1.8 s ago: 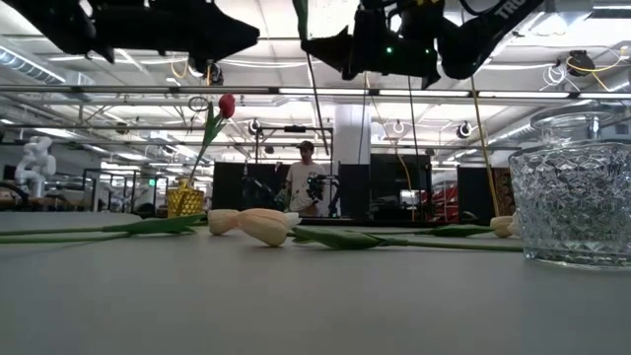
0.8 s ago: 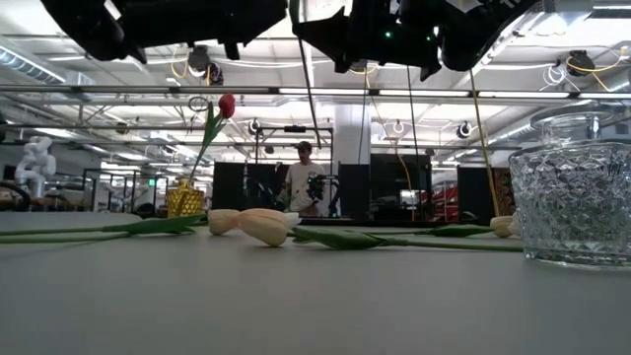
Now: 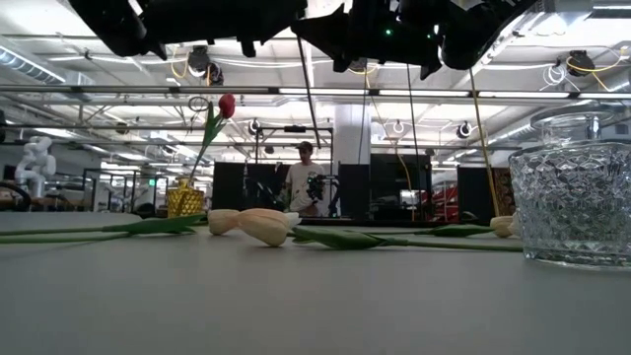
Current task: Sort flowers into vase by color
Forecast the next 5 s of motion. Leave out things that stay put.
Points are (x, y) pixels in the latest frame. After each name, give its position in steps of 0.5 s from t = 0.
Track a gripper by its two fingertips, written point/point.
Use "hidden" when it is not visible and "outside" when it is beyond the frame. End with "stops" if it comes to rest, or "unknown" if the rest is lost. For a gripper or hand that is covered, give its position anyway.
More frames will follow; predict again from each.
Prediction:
red tulip: (299, 34) (299, 34) (288, 35) (267, 37) (227, 41) (181, 43) (179, 56) (195, 78) (198, 89) (197, 96) (197, 103)
robot's left gripper: (304, 10)/(306, 1) (305, 11)/(305, 11) (304, 19)/(304, 18) (279, 31)/(280, 30) (235, 38)/(236, 38) (190, 37)/(191, 37) (189, 51)/(190, 51) (203, 76)/(203, 76) (207, 90)/(208, 90) (207, 94)/(208, 94) (207, 95)/(208, 95)
robot's right gripper: (293, 26)/(293, 26) (293, 26)/(293, 26) (292, 31)/(292, 34) (306, 28)/(306, 34) (353, 40)/(352, 43) (414, 50)/(414, 52) (420, 64)/(420, 66) stops

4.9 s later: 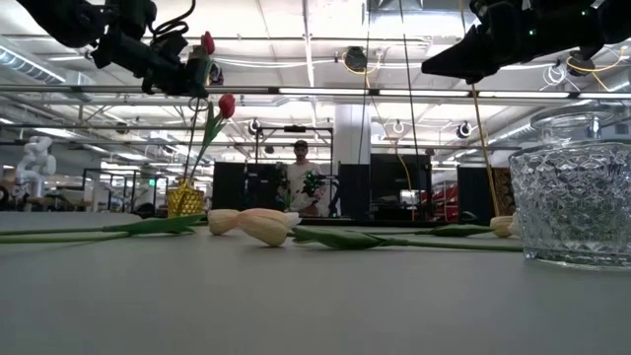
red tulip: (197, 103) (197, 106) (196, 109) (196, 116) (201, 135) (207, 138) stops
robot's left gripper: (207, 95)/(208, 95) (206, 98)/(208, 97) (204, 103)/(206, 102) (202, 106)/(206, 106) (197, 109)/(206, 109) (190, 114)/(198, 114) (190, 102)/(198, 100) (195, 111)/(200, 106) (203, 103)/(207, 96) (242, 77)/(244, 66) (260, 84)/(262, 75)

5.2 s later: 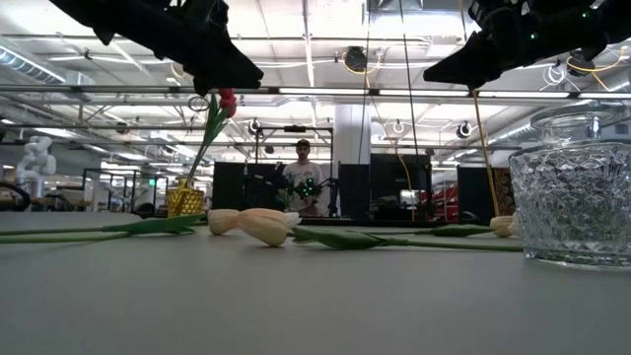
robot's left gripper: (260, 84)/(262, 75) (259, 85)/(261, 76) (259, 85)/(261, 76) (259, 85)/(261, 76) (260, 83)/(262, 74) (268, 57)/(268, 45) (292, 60)/(295, 51) (323, 72)/(327, 65) (359, 93)/(362, 90) (373, 117)/(378, 115) (399, 152)/(404, 151)
robot's right gripper: (424, 74)/(423, 77) (424, 74)/(423, 77) (424, 74)/(423, 77) (424, 74)/(423, 77) (424, 74)/(423, 77) (424, 76)/(423, 79) (428, 72)/(426, 75) (456, 60)/(454, 63) (471, 68)/(469, 71) stops

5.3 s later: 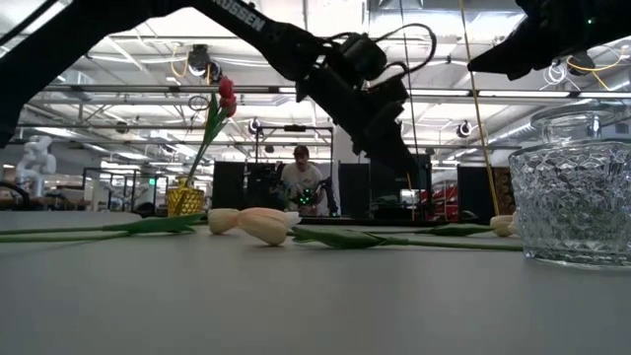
peach tulip: (444, 231) (444, 231) (444, 231) (444, 231) (444, 231) (444, 231) (444, 231) (443, 231) (442, 230) (439, 214) (436, 198)
robot's left gripper: (410, 167)/(416, 166) (416, 186)/(422, 186) (423, 204)/(429, 205) (419, 217)/(425, 218) (417, 218)/(423, 219) (416, 217)/(422, 219) (413, 225)/(419, 227) (411, 231)/(416, 233) (415, 234)/(415, 234) (419, 221)/(419, 221) (415, 191)/(415, 191)
robot's right gripper: (470, 66)/(468, 69) (471, 67)/(468, 70) (471, 68)/(469, 71) (473, 72)/(470, 75) (473, 73)/(470, 76) (474, 74)/(471, 78) (474, 75)/(471, 78) (475, 76)/(472, 80) stops

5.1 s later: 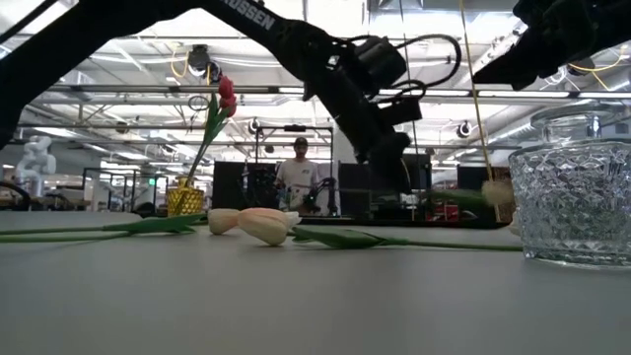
peach tulip: (436, 195) (404, 145) (372, 95) (347, 55) hidden hidden hidden (106, 7) (127, 19) (128, 28) hidden
robot's left gripper: (409, 188)/(409, 188) (389, 158)/(389, 158) (354, 99)/(354, 99) (323, 36)/(323, 36) outside outside outside outside outside outside outside

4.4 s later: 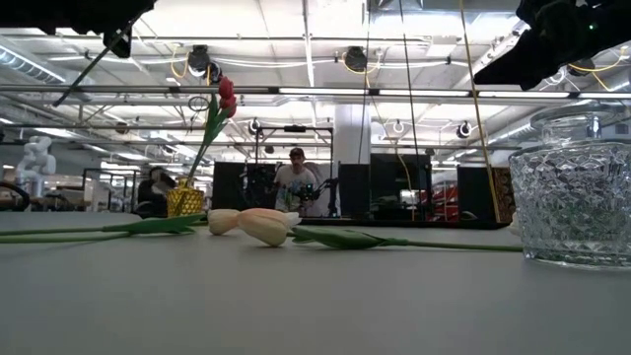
robot's left gripper: (152, 5)/(152, 5) outside outside outside outside outside outside outside outside outside outside

